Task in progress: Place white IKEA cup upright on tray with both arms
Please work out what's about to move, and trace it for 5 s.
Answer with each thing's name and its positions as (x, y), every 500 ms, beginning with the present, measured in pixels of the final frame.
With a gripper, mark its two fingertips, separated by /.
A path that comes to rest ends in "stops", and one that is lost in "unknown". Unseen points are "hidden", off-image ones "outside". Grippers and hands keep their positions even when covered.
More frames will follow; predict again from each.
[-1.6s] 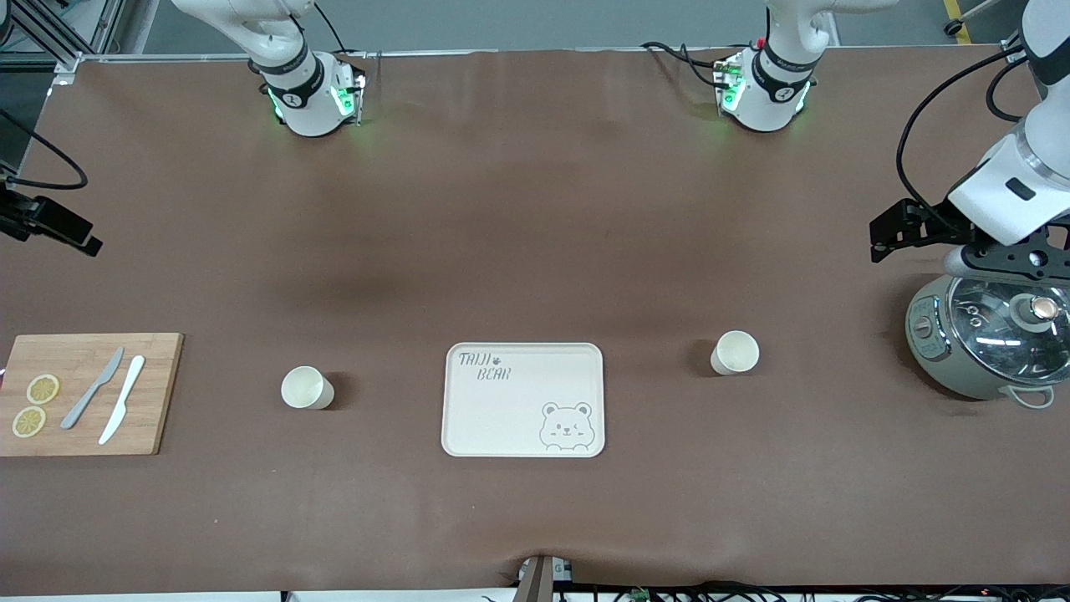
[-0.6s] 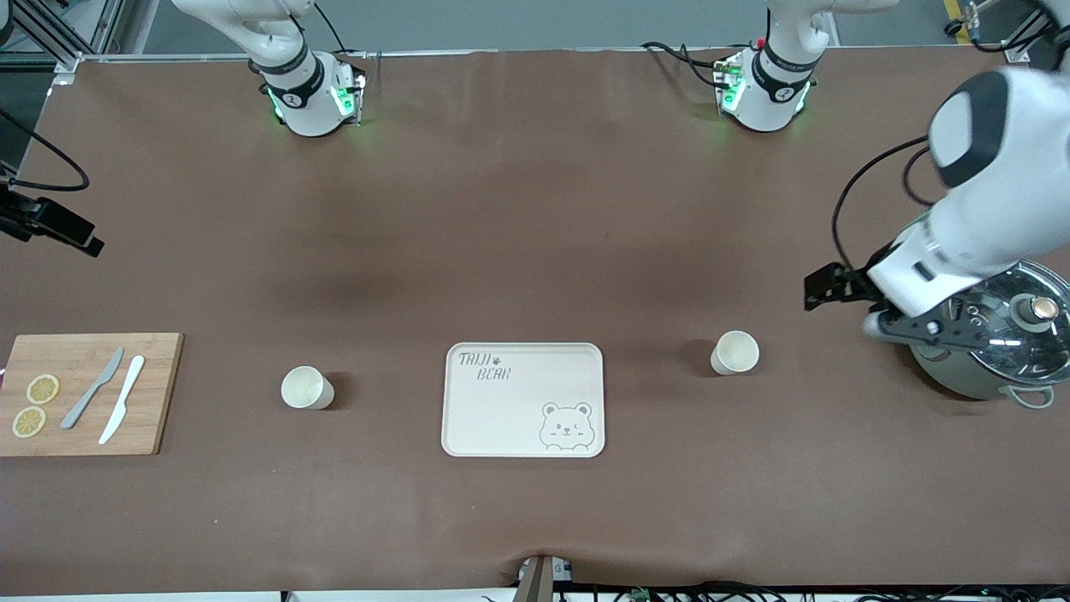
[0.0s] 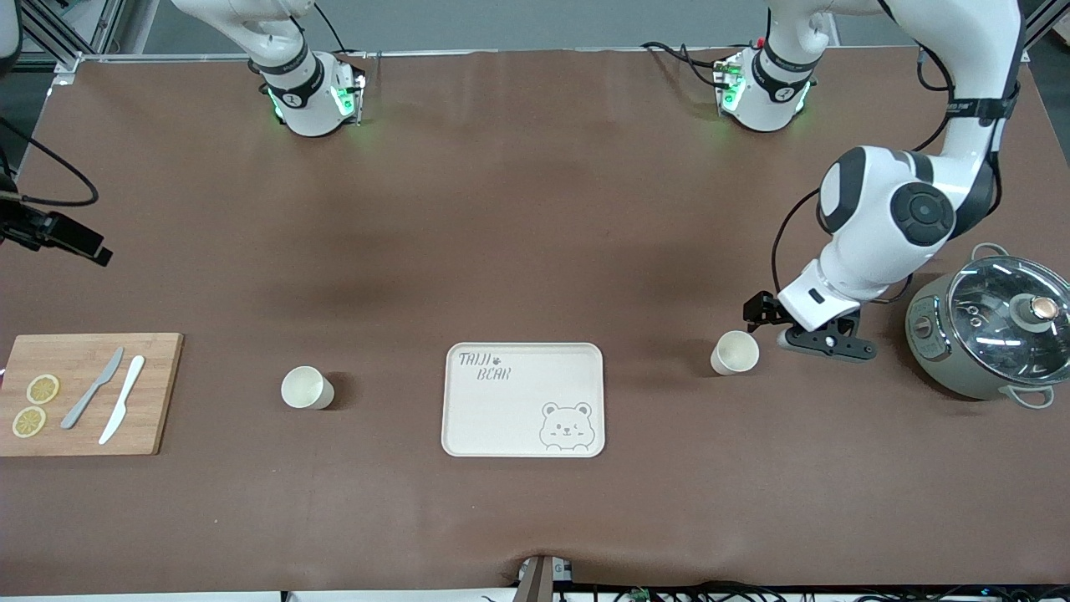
white cup: (734, 353) (734, 353) (734, 353) (733, 354) (732, 353) (718, 356) (685, 363) (609, 374) (572, 380) (559, 383) (560, 383)
robot's left gripper: (751, 325)/(802, 335) (738, 334)/(785, 343) (735, 343)/(781, 351) (733, 348)/(778, 357) (734, 356)/(767, 360) (748, 366)/(750, 366) (702, 362)/(704, 362) (622, 373)/(624, 373) (588, 384)/(590, 383) (574, 385)/(576, 385) (578, 385)/(579, 385)
robot's right gripper: (47, 248)/(108, 261) (113, 309)/(166, 321) (179, 352)/(227, 364) (209, 370)/(255, 380) (237, 377)/(281, 386) (254, 377)/(296, 386) (269, 382)/(310, 390) (269, 382)/(310, 390) (270, 385)/(311, 392) (286, 390)/(301, 393) (292, 394)/(294, 394)

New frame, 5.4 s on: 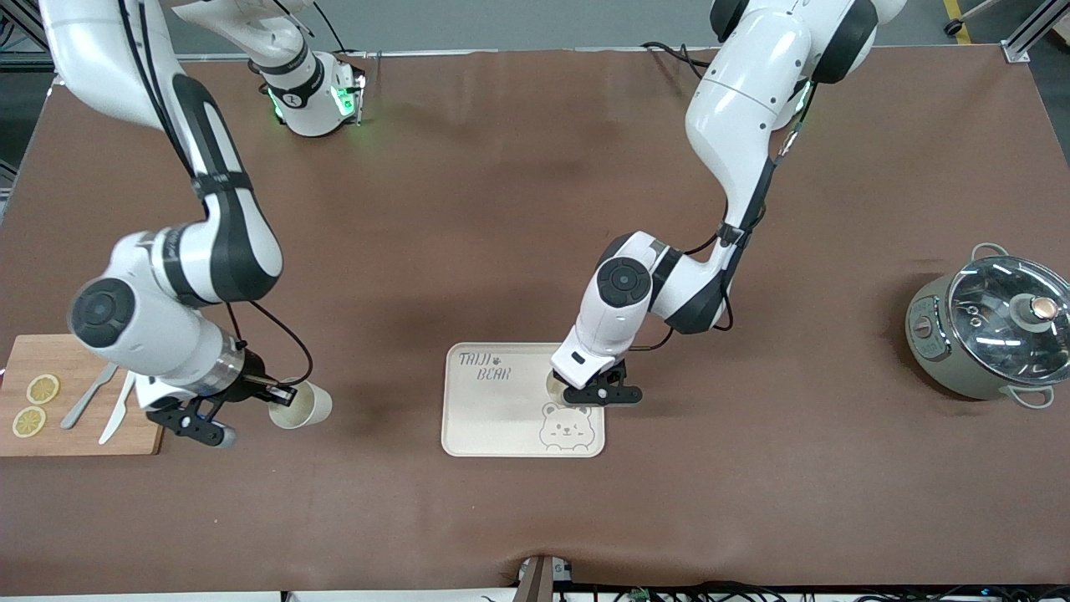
white cup: (301, 405) (370, 420) (424, 423) (450, 413) (467, 407) stops
robot's left gripper: (581, 386)/(582, 386) (577, 390)/(598, 389) (604, 398)/(655, 392) (768, 394)/(830, 396) (820, 363)/(885, 370) (866, 266)/(936, 278) (869, 212)/(938, 228) (867, 223)/(935, 239) (870, 227)/(938, 241) (872, 227)/(939, 241) (879, 229)/(947, 239)
robot's right gripper: (288, 400)/(289, 401) (362, 414)/(363, 415) (415, 416)/(417, 417) (444, 409)/(446, 410) (459, 402)/(460, 402) (461, 402)/(462, 403) (461, 404)/(465, 406) (432, 400)/(466, 417) (334, 366)/(381, 389) (127, 275)/(186, 291) (30, 278)/(85, 292)

